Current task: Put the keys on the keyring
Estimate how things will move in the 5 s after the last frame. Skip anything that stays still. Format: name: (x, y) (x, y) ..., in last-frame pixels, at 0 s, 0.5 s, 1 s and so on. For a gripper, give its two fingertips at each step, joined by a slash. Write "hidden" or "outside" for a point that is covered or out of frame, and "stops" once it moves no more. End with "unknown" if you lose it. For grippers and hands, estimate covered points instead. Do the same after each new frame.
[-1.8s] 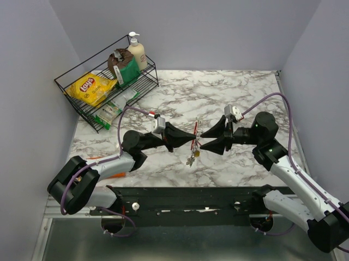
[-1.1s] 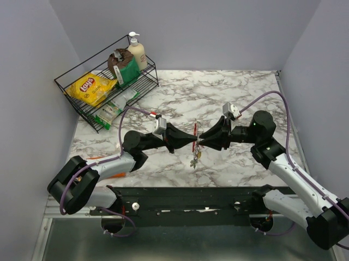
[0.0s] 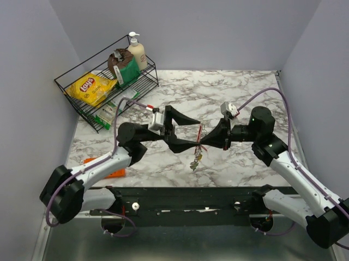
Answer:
red-handled metal keyring with keys: (199, 143) (198, 146) (199, 147) (200, 148) (200, 148) (200, 144) (203, 140) (205, 134) (204, 133) stops
robot's left gripper: (200, 123)/(200, 142) (194, 111)/(199, 130) (191, 141)/(193, 148) (198, 144)/(199, 149) (199, 148)/(199, 148) (200, 147)/(200, 147) (202, 140)/(202, 140) (206, 133)/(206, 133) (201, 133)/(201, 133) (203, 131)/(203, 131) (203, 130)/(203, 130)
robot's right gripper: (200, 141)/(200, 141) (200, 143)/(200, 143) (199, 145)/(199, 145) (199, 145)/(199, 145) (199, 146)/(199, 146) (202, 149)/(202, 139) (205, 144)/(207, 132) (207, 145)/(209, 132) (206, 144)/(209, 135) (205, 141)/(206, 135) (207, 141)/(208, 133)

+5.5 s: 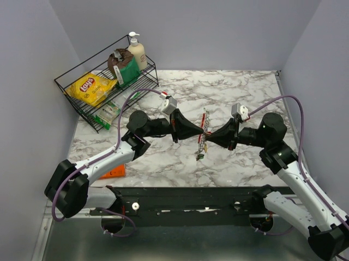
robot's left gripper: (203, 130)/(203, 130) (203, 131)/(203, 131) (204, 131)/(204, 131) (202, 131)/(202, 131) (200, 131)/(200, 131) (200, 129)/(200, 129) (200, 129)/(200, 129) (201, 128)/(201, 128) (200, 127)/(200, 127) (201, 128)/(201, 128) (211, 124)/(211, 124)
robot's right gripper: (206, 137)/(206, 137) (206, 138)/(206, 138) (204, 143)/(204, 139) (208, 148)/(210, 136) (206, 150)/(206, 137) (203, 150)/(202, 138) (201, 144)/(202, 132) (202, 138)/(205, 125) (207, 137)/(212, 122) (208, 137)/(215, 122) (207, 138)/(215, 123)

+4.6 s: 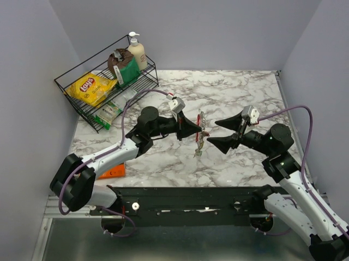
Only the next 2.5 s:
red-handled metal keyring with keys: (200, 130) (210, 126) (203, 142) (200, 146) stops
robot's left gripper: (201, 128)/(201, 128) (213, 125)/(213, 125) (209, 133)/(209, 133) (199, 130)/(209, 136) (193, 124)/(203, 131) (158, 107)/(174, 110)

